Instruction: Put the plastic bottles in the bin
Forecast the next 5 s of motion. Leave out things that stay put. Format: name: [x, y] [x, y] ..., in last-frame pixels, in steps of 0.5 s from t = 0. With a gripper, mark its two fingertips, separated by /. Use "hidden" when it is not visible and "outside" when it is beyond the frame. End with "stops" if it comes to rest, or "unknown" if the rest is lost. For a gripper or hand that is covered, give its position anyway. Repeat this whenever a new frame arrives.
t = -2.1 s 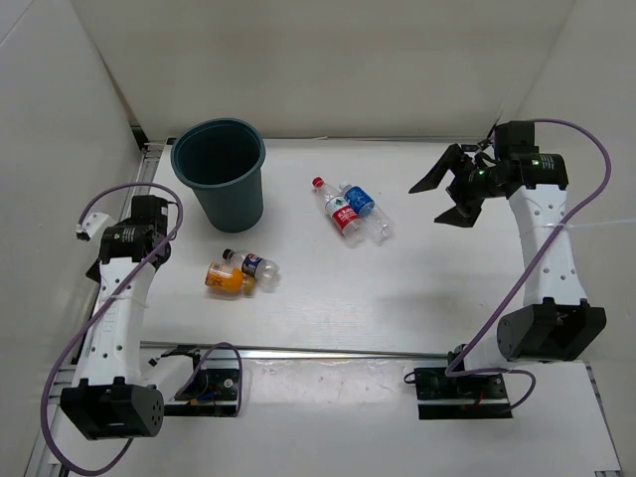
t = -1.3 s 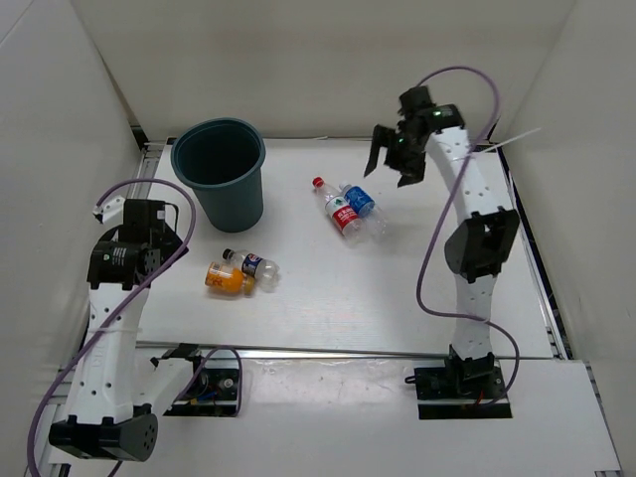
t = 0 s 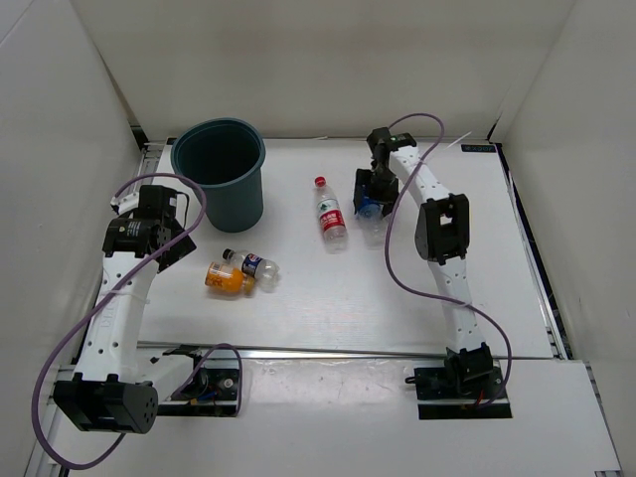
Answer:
blue-label water bottle: [370, 214] [371, 205] [314, 107] [276, 106] [260, 95] [247, 114] [242, 161] [218, 177] stops
red-label water bottle: [330, 214] [322, 214] [322, 214] [328, 214] [335, 213] [340, 214] [334, 213] [329, 214] [326, 214] [329, 214] [326, 191]
robot's left gripper: [145, 276]/[179, 254] [146, 278]/[179, 256] [149, 275]/[183, 253] [152, 276]/[187, 254] [169, 256]/[204, 237] [181, 266]/[215, 249] [180, 258]/[215, 241] [179, 255]/[213, 237] [184, 256]/[216, 237] [183, 263]/[216, 243] [183, 266]/[215, 245]
robot's right gripper: [357, 214]/[381, 218] [356, 199]/[376, 206] [297, 112]/[310, 123] [261, 112]/[273, 121] [252, 81]/[268, 87] [233, 114]/[250, 117] [236, 109]/[263, 112] [358, 72]/[387, 90] [320, 188]/[348, 195] [312, 206]/[339, 210] [318, 209]/[334, 212]

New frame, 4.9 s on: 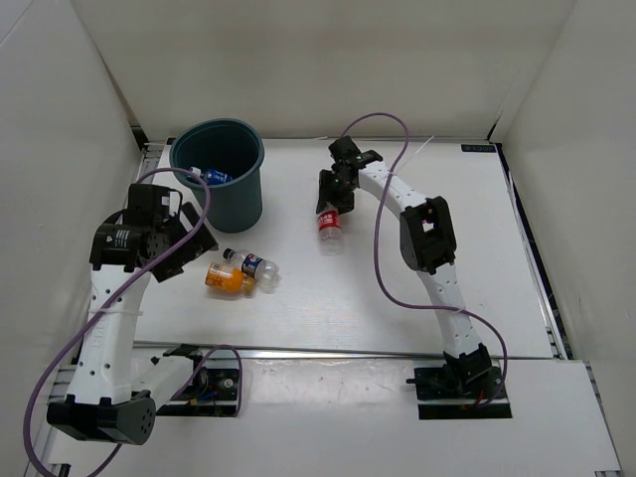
red-label water bottle: [329, 214] [315, 118] [289, 107] [264, 99] [252, 100] [248, 128] [242, 163] [240, 174] stops
robot's left gripper: [183, 268]/[215, 247] [186, 259]/[218, 237] [189, 254]/[221, 234] [184, 253]/[218, 236] [188, 252]/[223, 238] [201, 257]/[235, 245] [189, 250]/[224, 236] [192, 271]/[212, 240] [211, 291]/[219, 259] [214, 289]/[223, 258] [225, 295]/[234, 272]
robot's right gripper: [318, 213]/[334, 215] [302, 115]/[318, 121] [282, 65]/[292, 73] [255, 91]/[265, 98] [244, 95]/[256, 98] [235, 114]/[251, 118] [246, 103]/[274, 109] [321, 90]/[358, 102] [355, 156]/[393, 163] [366, 170]/[404, 176] [366, 171]/[404, 178]

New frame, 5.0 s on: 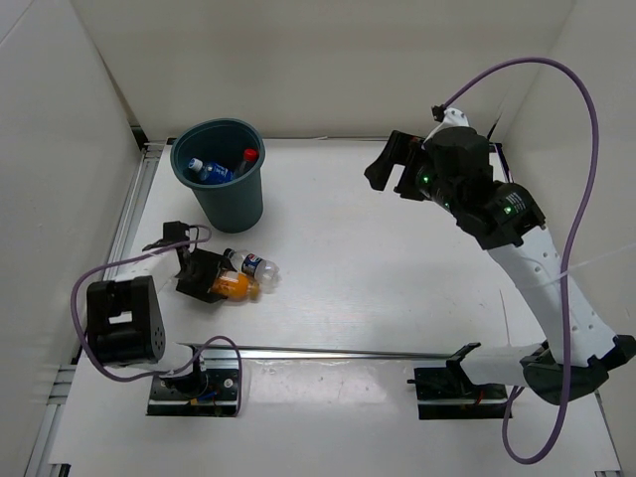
orange juice bottle: [235, 285] [216, 257] [182, 163] [205, 140] [227, 159] [233, 165] stops
small black-capped Pepsi bottle: [252, 265] [252, 265] [252, 265] [252, 265] [252, 265] [252, 265] [252, 265] [249, 266] [230, 250] [197, 143] [199, 144]
robot's left gripper: [224, 296]/[234, 272] [207, 273]/[217, 249] [168, 180]/[171, 150] [178, 136]/[186, 102] [165, 193]/[171, 156] [224, 282]/[233, 249] [239, 276]/[253, 247] [248, 278]/[258, 260] [225, 267]/[238, 248] [173, 135]/[186, 112] [177, 142]/[197, 112]
robot's right gripper: [367, 171]/[404, 178] [362, 174]/[399, 181] [358, 181]/[394, 187] [368, 194]/[405, 198] [377, 197]/[414, 201] [377, 203]/[414, 207] [390, 206]/[429, 208] [396, 207]/[436, 209] [395, 212]/[435, 213] [391, 216]/[430, 218] [397, 213]/[436, 215]

